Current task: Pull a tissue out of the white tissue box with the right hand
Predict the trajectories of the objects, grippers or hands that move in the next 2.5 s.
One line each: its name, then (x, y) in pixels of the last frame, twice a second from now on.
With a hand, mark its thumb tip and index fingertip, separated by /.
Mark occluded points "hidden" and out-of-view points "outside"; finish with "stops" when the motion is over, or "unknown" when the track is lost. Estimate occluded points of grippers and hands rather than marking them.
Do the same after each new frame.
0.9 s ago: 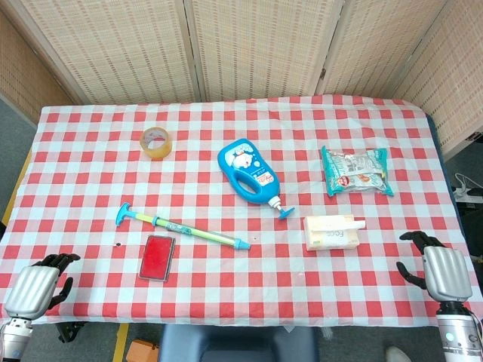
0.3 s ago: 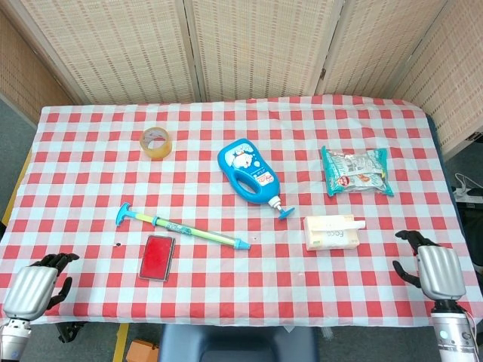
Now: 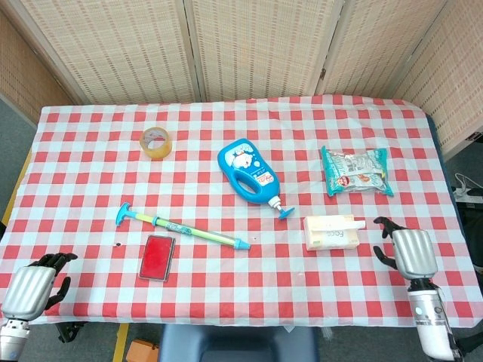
white tissue sheet: (337, 225) (337, 225) (339, 224) (385, 229) (415, 246) (405, 263)
right robot hand: (375, 247)/(374, 221) (357, 235)/(355, 211) (362, 225)/(360, 214) (414, 236)/(413, 228) (446, 254)/(450, 242) (435, 260)/(451, 238)

